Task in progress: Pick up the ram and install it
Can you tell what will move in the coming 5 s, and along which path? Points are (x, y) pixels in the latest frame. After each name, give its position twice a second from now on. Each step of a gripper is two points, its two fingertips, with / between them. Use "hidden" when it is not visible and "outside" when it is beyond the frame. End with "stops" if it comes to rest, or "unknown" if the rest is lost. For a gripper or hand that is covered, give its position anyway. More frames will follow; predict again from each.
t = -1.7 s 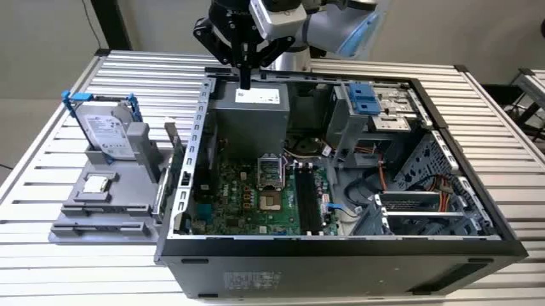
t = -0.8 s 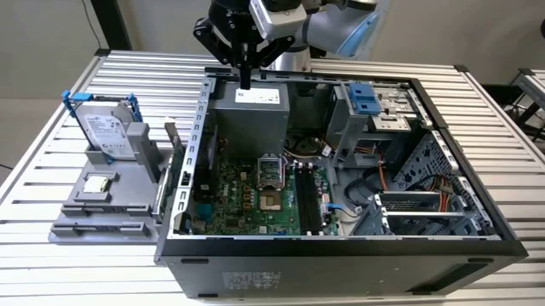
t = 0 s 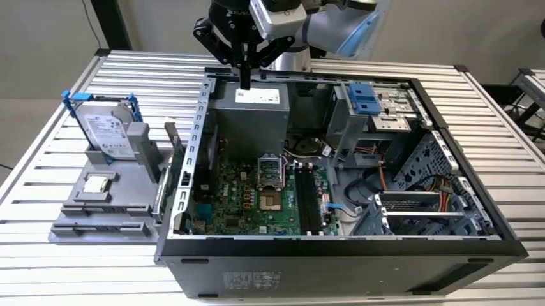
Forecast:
gripper: (246, 87)/(246, 87) (243, 87)/(243, 87) (236, 87)/(236, 87) (228, 86)/(228, 86) (219, 86)/(219, 86) (210, 86)/(210, 86) (201, 86)/(201, 86) (191, 86)/(191, 86) (183, 86)/(183, 86) (175, 85)/(175, 85) (166, 85)/(166, 85)

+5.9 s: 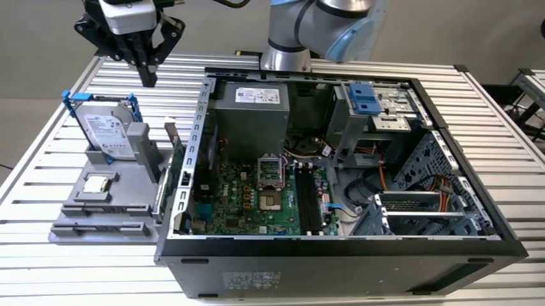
gripper: (151, 85)/(151, 85) (143, 85)/(143, 85) (136, 85)/(136, 85) (129, 84)/(129, 84) (123, 84)/(123, 84) (118, 84)/(118, 84) (111, 84)/(111, 84) (105, 84)/(105, 84) (97, 84)/(97, 84) (89, 84)/(89, 84) (86, 83)/(86, 83)

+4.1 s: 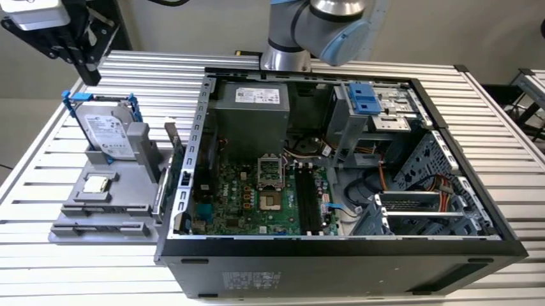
gripper: (95, 84)/(95, 84) (88, 84)/(88, 84) (86, 83)/(86, 83) (85, 85)/(85, 85) (83, 88)/(83, 88) (80, 92)/(80, 92) (77, 96)/(77, 96) (75, 101)/(75, 101) (72, 106)/(72, 106) (68, 111)/(68, 111) (64, 116)/(64, 116)

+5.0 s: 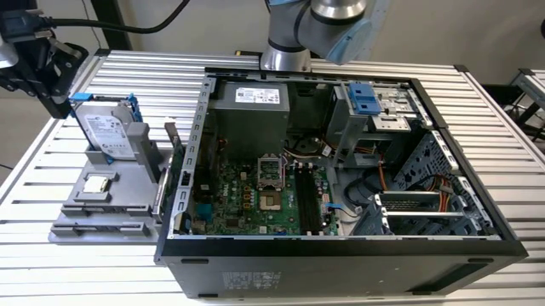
gripper: (64, 116)/(64, 116) (61, 122)/(61, 122) (57, 127)/(57, 127) (54, 132)/(54, 132) (50, 137)/(50, 137) stops

